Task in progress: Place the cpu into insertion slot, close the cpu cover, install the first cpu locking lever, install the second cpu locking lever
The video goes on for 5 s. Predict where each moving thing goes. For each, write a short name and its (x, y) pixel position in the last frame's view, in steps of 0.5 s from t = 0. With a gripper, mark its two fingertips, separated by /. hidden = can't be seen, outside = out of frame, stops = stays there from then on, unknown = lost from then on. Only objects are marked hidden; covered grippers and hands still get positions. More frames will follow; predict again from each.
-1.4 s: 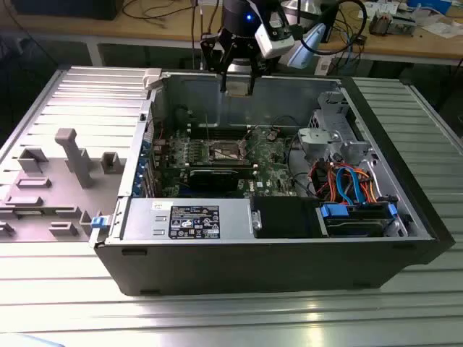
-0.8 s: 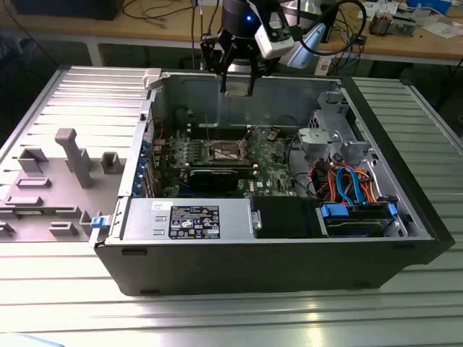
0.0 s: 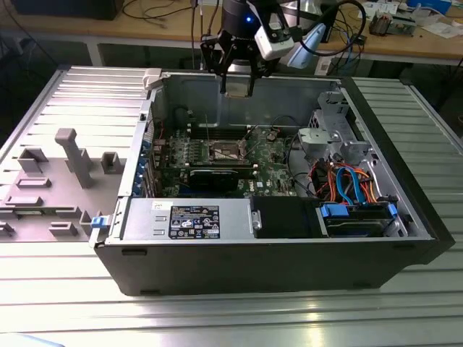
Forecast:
square silver CPU: (237, 90) (237, 92) (237, 93) (237, 95) (236, 96) (236, 98) (236, 99) stops
gripper: (248, 94)/(225, 92) (248, 95)/(225, 93) (248, 97)/(225, 95) (248, 98)/(225, 97) (248, 100)/(225, 99) (248, 102)/(225, 101) stops

